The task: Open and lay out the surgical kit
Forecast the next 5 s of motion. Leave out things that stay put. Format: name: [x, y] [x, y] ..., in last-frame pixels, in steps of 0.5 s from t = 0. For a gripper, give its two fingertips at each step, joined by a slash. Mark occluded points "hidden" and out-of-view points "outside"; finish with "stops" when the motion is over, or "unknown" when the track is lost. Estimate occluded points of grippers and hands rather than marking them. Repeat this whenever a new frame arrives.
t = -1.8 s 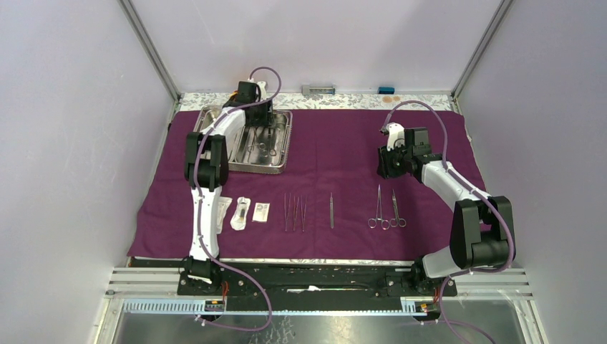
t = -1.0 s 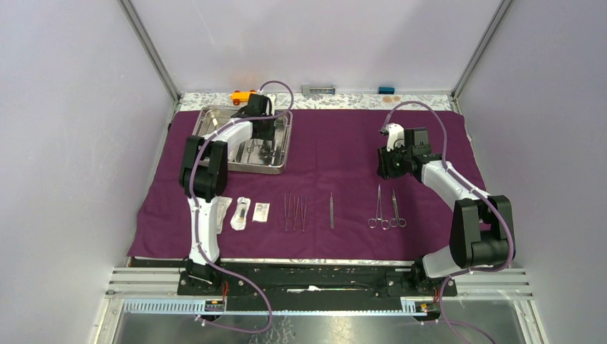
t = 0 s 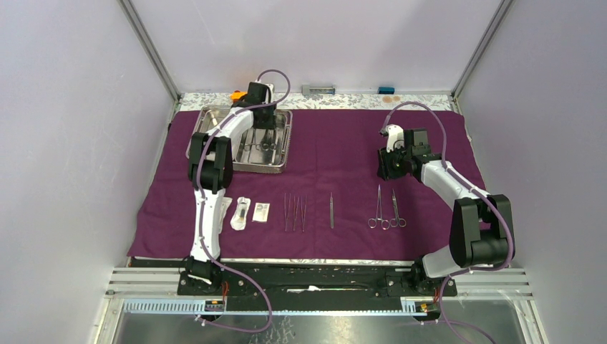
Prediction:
steel surgical scissors: [267, 139] [268, 139] [268, 139] [267, 139] [269, 129] [276, 128] [281, 124] [299, 133] [334, 162] [356, 179] [356, 183]
robot's left gripper: [267, 127]/[274, 127] [269, 124]/[273, 125] [271, 124]/[272, 124] [271, 121]/[271, 121] [270, 109]/[270, 109] [276, 108]/[276, 108] [276, 107]/[276, 107] [283, 106]/[283, 106] [336, 144]/[336, 144] [354, 156]/[354, 156] [353, 162]/[353, 162]
robot's right gripper: [377, 174]/[384, 172] [377, 175]/[384, 173] [377, 175]/[384, 173] [377, 175]/[384, 173] [376, 175]/[383, 173] [375, 171]/[382, 168] [374, 170]/[381, 167] [369, 170]/[377, 166] [355, 175]/[361, 164] [352, 177]/[355, 167] [351, 175]/[352, 171]

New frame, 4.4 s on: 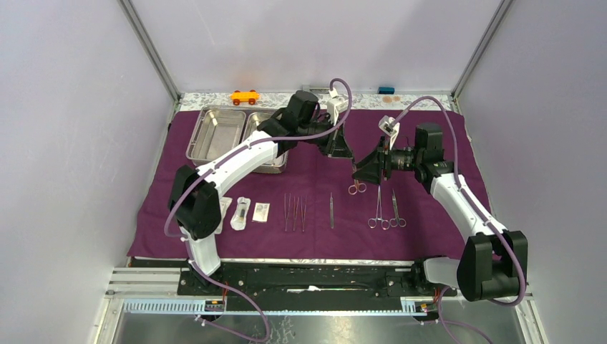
steel surgical scissors: [356, 179] [356, 183] [356, 186] [378, 194] [407, 205] [415, 210] stops
robot's left gripper: [353, 156]/[353, 156] [353, 161]/[353, 161] [353, 165]/[353, 165] [348, 160]/[353, 166] [344, 156]/[352, 164] [343, 155]/[352, 164] [343, 155]/[352, 164] [343, 155]/[352, 164] [343, 155]/[352, 164] [340, 153]/[350, 162] [273, 124]/[292, 127]
robot's right gripper: [352, 176]/[355, 166] [351, 176]/[353, 171] [350, 173]/[351, 172] [380, 172]/[380, 172] [407, 200]/[407, 200] [412, 200]/[412, 200] [411, 197]/[411, 197] [411, 197]/[411, 197] [412, 199]/[414, 200] [411, 198]/[415, 200] [416, 178]/[426, 179]

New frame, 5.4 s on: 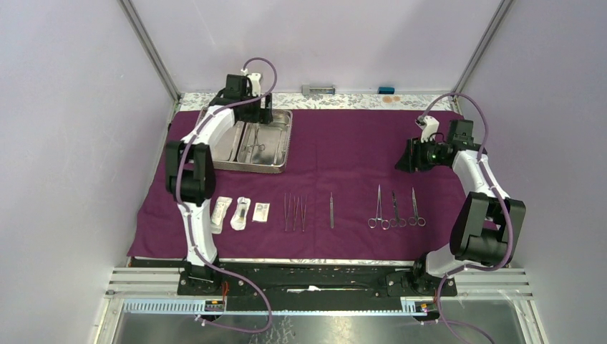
robot's left gripper: [254, 118]/[272, 120] [253, 134]/[267, 136] [253, 138]/[267, 141] [258, 138]/[270, 139] [265, 136]/[274, 136] [267, 133]/[278, 136] [254, 128]/[269, 128] [254, 128]/[269, 128] [255, 125]/[270, 125] [260, 121]/[266, 121] [264, 122]/[264, 122]

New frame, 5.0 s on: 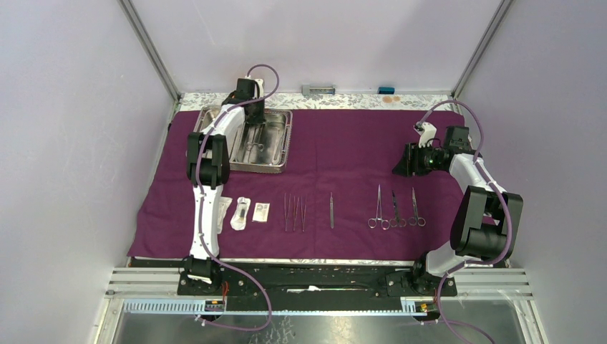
slender ring-handled forceps: [256, 139] [258, 135] [261, 128] [279, 120] [280, 121] [278, 120] [286, 121] [316, 133] [335, 150] [340, 156] [356, 163]
robot's left gripper: [264, 122]/[264, 122] [265, 123]/[265, 123] [266, 105]/[266, 105] [277, 104]/[277, 104] [278, 104]/[278, 104] [273, 101]/[273, 101] [279, 101]/[279, 101] [314, 115]/[314, 115] [332, 130]/[332, 130] [335, 135]/[335, 135] [336, 137]/[336, 137]
robot's right gripper: [392, 171]/[403, 169] [392, 171]/[402, 169] [386, 167]/[396, 164] [357, 149]/[365, 143] [353, 148]/[361, 141] [348, 150]/[355, 143] [343, 149]/[350, 141] [338, 150]/[343, 138] [340, 152]/[344, 136] [338, 154]/[340, 140] [335, 151]/[335, 147]

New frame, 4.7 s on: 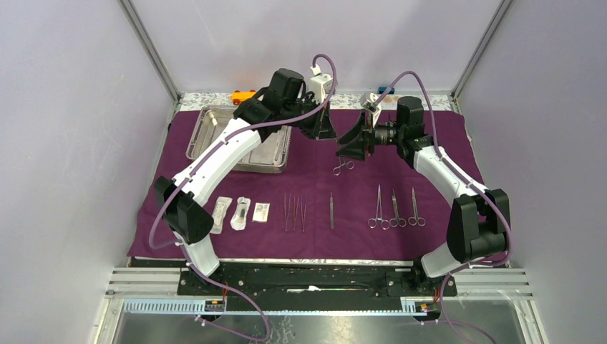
slender ring-handled forceps: [340, 158] [369, 167] [397, 176] [415, 189] [430, 204] [436, 210] stops
robot's left gripper: [336, 136]/[336, 136] [336, 137]/[336, 137] [328, 125]/[342, 139] [323, 140]/[337, 155] stops
robot's right gripper: [336, 154]/[336, 143] [334, 150]/[334, 150] [386, 158]/[386, 158] [431, 192]/[431, 192] [431, 198]/[431, 198] [429, 199]/[429, 199] [429, 198]/[429, 198] [429, 198]/[429, 198] stops

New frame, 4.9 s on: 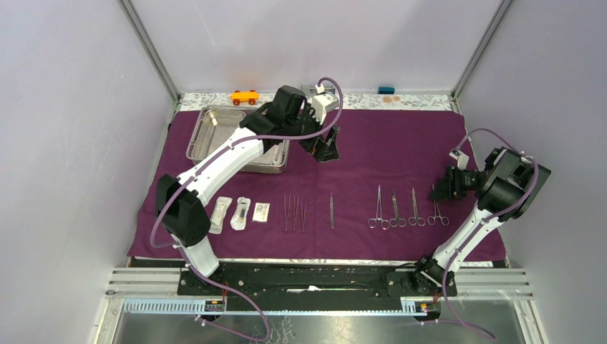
robot's left gripper: [323, 141]/[338, 157] [321, 141]/[337, 157] [282, 125]/[303, 137] [255, 136]/[274, 145] [255, 151]/[270, 161] [252, 153]/[266, 163] [259, 144]/[267, 149] [258, 132]/[267, 135] [262, 128]/[277, 133] [267, 129]/[284, 134] [265, 126]/[283, 132]
robot's right gripper: [429, 198]/[433, 199] [432, 197]/[438, 198] [420, 176]/[430, 173] [395, 161]/[405, 156] [392, 163]/[402, 158] [391, 166]/[401, 161] [391, 167]/[401, 163] stops

